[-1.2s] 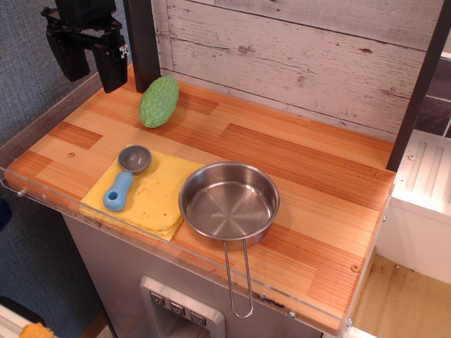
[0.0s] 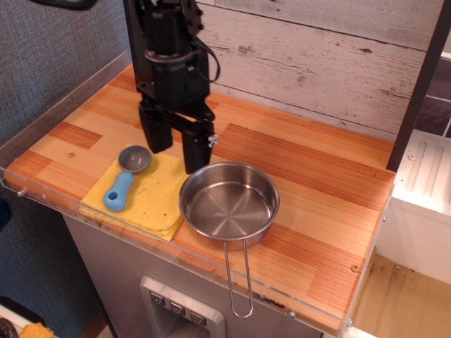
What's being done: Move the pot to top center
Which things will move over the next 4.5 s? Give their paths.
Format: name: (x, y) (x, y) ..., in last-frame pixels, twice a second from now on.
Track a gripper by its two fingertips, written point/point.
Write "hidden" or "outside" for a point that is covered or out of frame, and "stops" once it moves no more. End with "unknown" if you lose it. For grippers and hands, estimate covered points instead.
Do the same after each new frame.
steel pot with wire handle: (230, 208) (230, 208) (230, 208) (234, 206) (250, 181) (257, 142) (245, 118) (236, 116) (233, 122) (233, 122)
black robot gripper: (162, 148)/(196, 170) (185, 156)/(215, 182) (200, 167)/(225, 190) (206, 179)/(221, 190) (210, 165)/(218, 170) (212, 131)/(221, 136) (202, 112)/(211, 116) (194, 110)/(204, 114) (187, 104)/(206, 111) (177, 83)/(213, 96)

